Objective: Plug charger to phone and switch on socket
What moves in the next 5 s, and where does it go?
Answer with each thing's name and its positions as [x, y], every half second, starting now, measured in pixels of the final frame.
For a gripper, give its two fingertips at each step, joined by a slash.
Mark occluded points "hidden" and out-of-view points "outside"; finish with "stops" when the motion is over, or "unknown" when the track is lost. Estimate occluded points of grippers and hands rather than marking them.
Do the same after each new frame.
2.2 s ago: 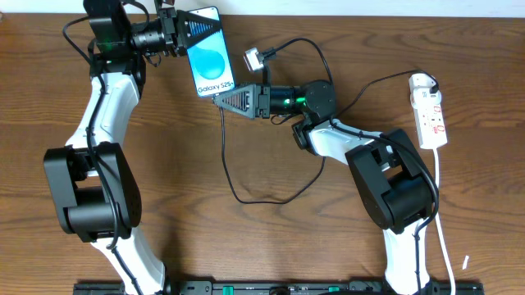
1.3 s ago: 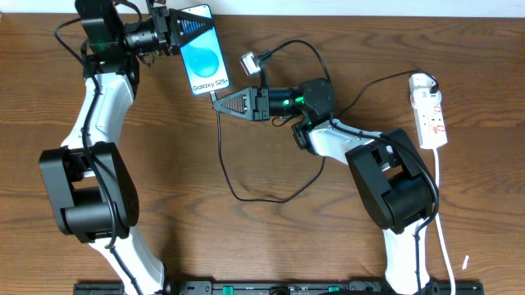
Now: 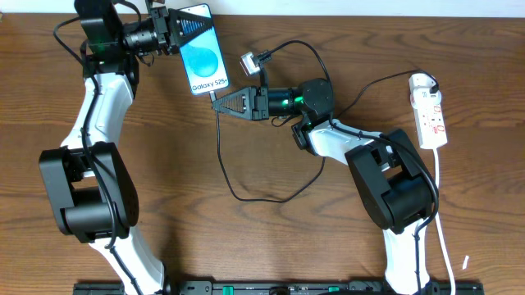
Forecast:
blue-screen smartphone: [203, 49] [202, 49] [201, 51] [202, 52] [195, 54] [185, 53] [182, 52] [182, 52] [188, 55] [203, 72] [204, 115]
black charging cable: [308, 185] [307, 184] [306, 184] [306, 185] [304, 184] [300, 181] [299, 180] [299, 180] [300, 181] [305, 184] [315, 194]
robot's left gripper: [211, 22]/[211, 22] [211, 22]/[211, 22] [211, 24]/[211, 24] [213, 26]/[213, 26] [211, 27]/[211, 27] [189, 25]/[189, 25] [190, 26]/[190, 25] [190, 25]/[190, 24] [199, 25]/[199, 24] [208, 51]/[208, 50] [205, 104]/[205, 103]
robot's right gripper: [214, 105]/[214, 105] [212, 105]/[212, 105] [211, 105]/[211, 105] [211, 99]/[210, 100] [213, 95]/[211, 99] [236, 85]/[237, 95] [235, 93]/[242, 107] [246, 104]/[266, 118] [299, 106]/[336, 115] [312, 114]/[351, 123] [312, 115]/[352, 123]

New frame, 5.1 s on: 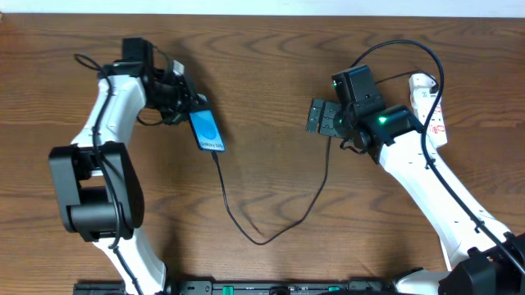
blue-screen smartphone: [204, 124] [220, 135] [220, 136] [220, 139] [220, 142] stops
black charging cable: [317, 196] [328, 200] [330, 200] [334, 201] [337, 202] stops
robot's left gripper: [208, 108]/[209, 108] [223, 117]/[224, 117] [222, 110]/[224, 110] [222, 122]/[223, 121] [221, 125]/[223, 125] [222, 127]/[223, 126] [221, 127]/[223, 126] [219, 126]/[221, 126] [217, 126]/[219, 126] [218, 129]/[219, 128] [218, 131]/[219, 130]

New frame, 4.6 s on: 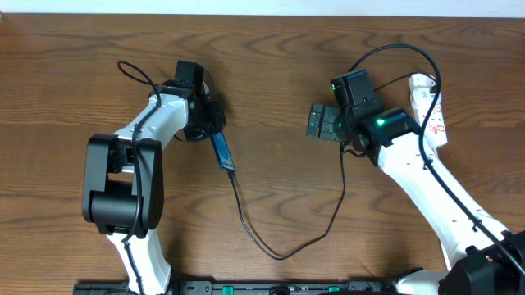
blue-screen smartphone: [220, 145] [220, 146] [224, 145] [229, 144] stops
robot's left gripper: [218, 129]/[219, 128] [218, 131]/[219, 130] [215, 131]/[221, 129] [210, 132]/[228, 125] [205, 133]/[232, 122] [176, 133]/[210, 129] [140, 110]/[185, 110] [132, 121]/[180, 121] stops
robot's right gripper: [312, 120]/[352, 127] [312, 120]/[352, 127] [312, 120]/[352, 127] [312, 120]/[352, 127] [312, 120]/[352, 127] [312, 118]/[351, 125] [312, 118]/[351, 125] [312, 118]/[351, 125] [312, 118]/[351, 125] [314, 120]/[354, 125] [355, 86]/[397, 95]

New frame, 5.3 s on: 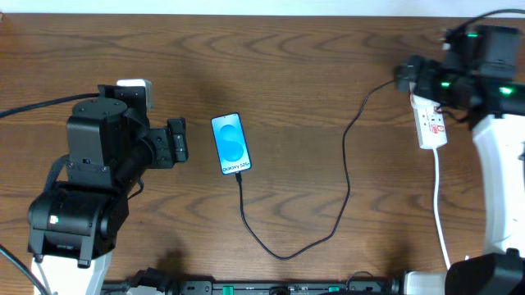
robot's right gripper: [398, 70]/[437, 83] [445, 83]/[482, 96] [438, 93]/[474, 104] [428, 101]/[461, 111] [423, 105]/[454, 114] [416, 105]/[446, 113] [417, 101]/[447, 108] [409, 97]/[439, 103] [408, 98]/[440, 102] [406, 100]/[438, 105] [403, 104]/[434, 110]

